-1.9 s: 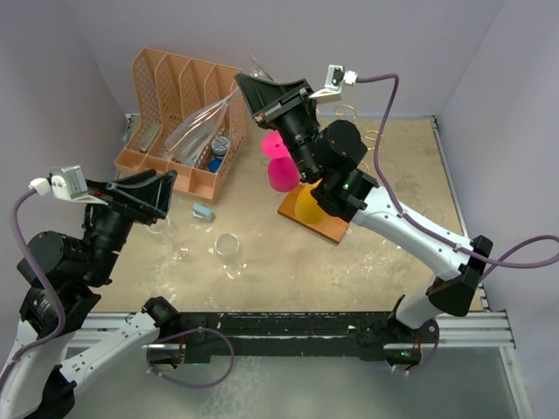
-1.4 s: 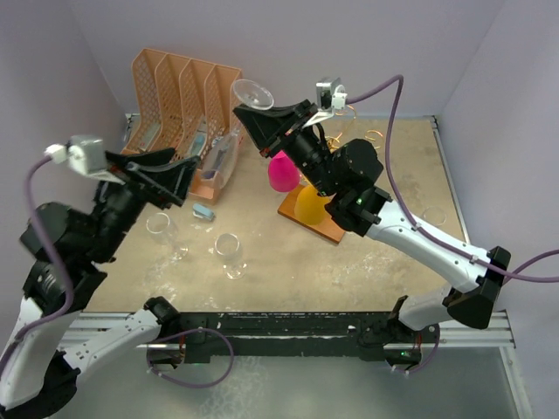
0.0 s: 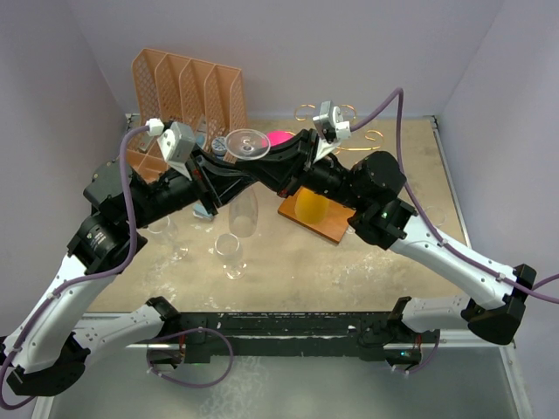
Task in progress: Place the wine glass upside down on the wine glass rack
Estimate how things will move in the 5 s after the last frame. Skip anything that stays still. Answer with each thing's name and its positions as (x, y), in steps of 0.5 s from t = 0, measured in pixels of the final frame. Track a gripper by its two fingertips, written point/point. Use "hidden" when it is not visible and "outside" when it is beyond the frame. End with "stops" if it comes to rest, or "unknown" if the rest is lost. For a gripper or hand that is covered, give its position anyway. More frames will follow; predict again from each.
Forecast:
clear champagne flute: (245, 185) (240, 156) (235, 128) (243, 106) (270, 113) (276, 122) (283, 130) (281, 133) (279, 134) (279, 134) (291, 135)
robot's left gripper: (255, 171)/(256, 173) (238, 148)/(240, 149) (242, 122)/(244, 123) (246, 91)/(248, 92) (275, 100)/(276, 102) (282, 108)/(283, 109) (286, 116)/(287, 118) (286, 116)/(287, 118) (276, 114)/(281, 121) (250, 114)/(263, 125) (223, 110)/(239, 116)
robot's right gripper: (237, 158)/(237, 158) (250, 173)/(258, 149) (281, 168)/(291, 144) (289, 148)/(303, 131) (305, 106)/(326, 110) (285, 73)/(306, 80) (286, 79)/(301, 86) (286, 96)/(291, 99) (281, 103)/(281, 103) (284, 100)/(284, 100) (298, 105)/(298, 105)

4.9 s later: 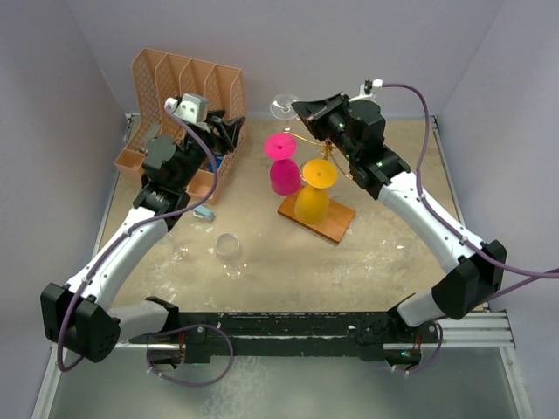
clear champagne flute: (288, 135) (312, 131) (313, 122) (309, 120) (302, 127) (303, 134) (303, 139) stops
robot's left gripper: (226, 111)/(242, 117) (210, 109)/(228, 110) (206, 116)/(223, 116) (204, 133)/(221, 135) (205, 142)/(222, 143) (202, 151)/(220, 152) (200, 157)/(218, 158) (199, 157)/(217, 158) (206, 167)/(223, 169) stops
robot's right gripper: (296, 104)/(296, 104) (320, 105)/(320, 105) (325, 95)/(325, 95) (312, 90)/(312, 90) (304, 98)/(304, 98) (304, 105)/(306, 106) (304, 100)/(316, 108) (340, 86)/(357, 97) (409, 129)/(427, 149) (437, 151)/(457, 171) (436, 173)/(448, 186)

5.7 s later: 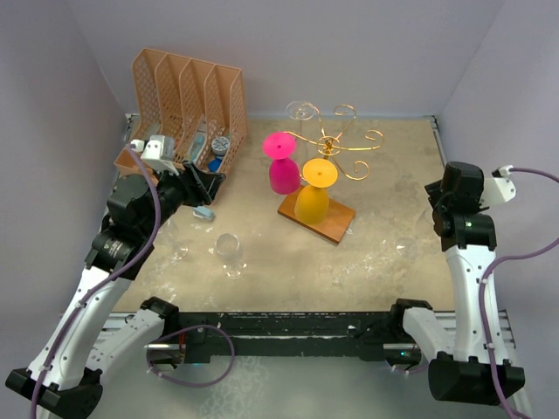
clear champagne flute: (422, 230) (422, 230) (423, 221) (429, 205) (453, 168) (445, 123) (404, 132) (393, 136) (387, 136) (377, 131) (374, 143)
robot's left gripper: (206, 173)/(222, 174) (203, 172)/(220, 174) (201, 172)/(217, 173) (198, 164)/(214, 165) (224, 141)/(234, 143) (290, 130)/(293, 130) (345, 125)/(351, 119) (354, 112)/(358, 104) (351, 102)/(351, 101) (344, 93)/(344, 92) (362, 99)/(363, 99)
robot's right gripper: (439, 187)/(447, 203) (430, 200)/(436, 211) (431, 205)/(432, 206) (440, 197)/(440, 197) (473, 166)/(473, 166) (477, 147)/(477, 147) (437, 153)/(437, 153) (424, 162)/(424, 162) (417, 167)/(417, 167) (419, 175)/(433, 170) (415, 164)/(446, 155)

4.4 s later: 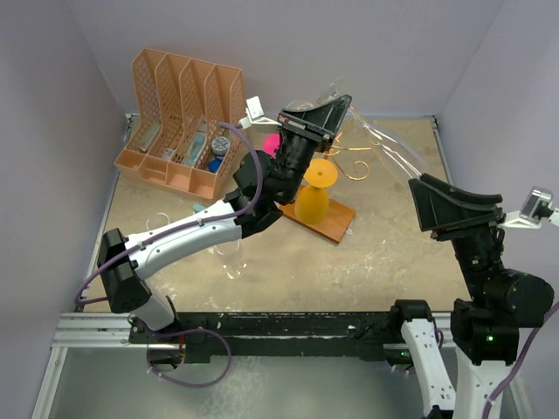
clear champagne flute: (380, 134) (373, 134) (375, 160) (374, 177) (373, 180) (374, 176) (392, 172) (393, 185) (380, 184) (370, 181) (358, 181)
robot's left gripper: (347, 97)/(347, 96) (352, 89)/(353, 89) (382, 124)/(383, 125) (386, 141)/(387, 142) (387, 144)/(388, 145) (387, 144)/(389, 146) (351, 139)/(363, 150) (284, 151)/(300, 159) (248, 163)/(265, 169) (240, 167)/(258, 173) (240, 169)/(258, 175)
robot's right gripper: (414, 175)/(422, 171) (424, 168)/(451, 164) (382, 161)/(405, 146) (371, 164)/(381, 154) (367, 166)/(373, 159) (369, 161)/(369, 161) (396, 157)/(397, 157) (394, 174)/(394, 174) (379, 173)/(380, 173) (367, 172)/(368, 172) (354, 173)/(354, 173)

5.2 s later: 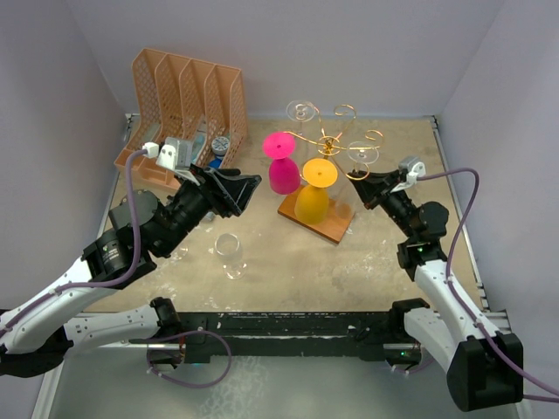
clear wine glass: (230, 255) (230, 255) (230, 255) (230, 255) (230, 255) (230, 254) (230, 251) (230, 249) (252, 210) (280, 171) (317, 137)
robot's left gripper: (240, 169)/(258, 175) (240, 169)/(258, 176) (241, 172)/(259, 178) (236, 182)/(255, 186) (220, 206)/(241, 206) (221, 222)/(239, 222) (233, 238)/(244, 239) (237, 240)/(238, 240) (232, 206)/(234, 206) (249, 170)/(250, 171) (295, 137)/(295, 138)
robot's right gripper: (350, 172)/(350, 172) (342, 177)/(342, 177) (352, 175)/(353, 175) (350, 175)/(351, 174) (345, 181)/(356, 174) (354, 183)/(367, 181) (363, 184)/(375, 184) (387, 174)/(399, 176) (390, 171)/(400, 172) (380, 174)/(391, 162) (389, 184)/(392, 164)

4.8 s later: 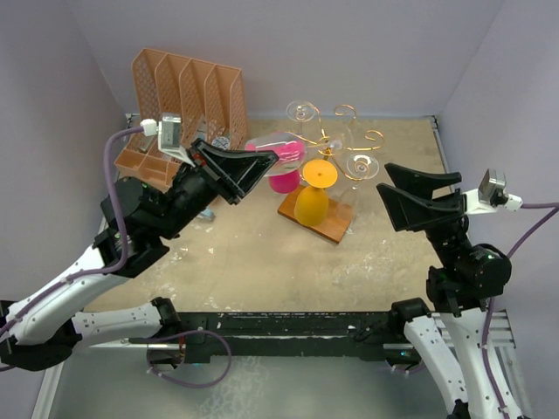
clear wine glass: (295, 150) (339, 128) (372, 123) (396, 127) (402, 133) (402, 134) (401, 135) (392, 129) (418, 88) (433, 98) (425, 124)
robot's left gripper: (274, 152)/(275, 153) (316, 126)/(316, 127) (341, 126)/(342, 127) (359, 132)/(360, 133) (362, 135)/(363, 135) (364, 136)/(364, 137) (365, 137)/(365, 138) (351, 138)/(356, 141) (305, 138)/(316, 140) (359, 134)/(369, 140) (410, 136)/(421, 137)
robot's right gripper: (380, 180)/(387, 162) (398, 174)/(396, 160) (396, 143)/(387, 139) (410, 133)/(400, 129) (415, 130)/(409, 126) (411, 123)/(404, 119) (410, 120)/(406, 118) (402, 113)/(402, 113) (423, 63)/(424, 63) (430, 88)/(430, 88) (423, 114)/(423, 114)

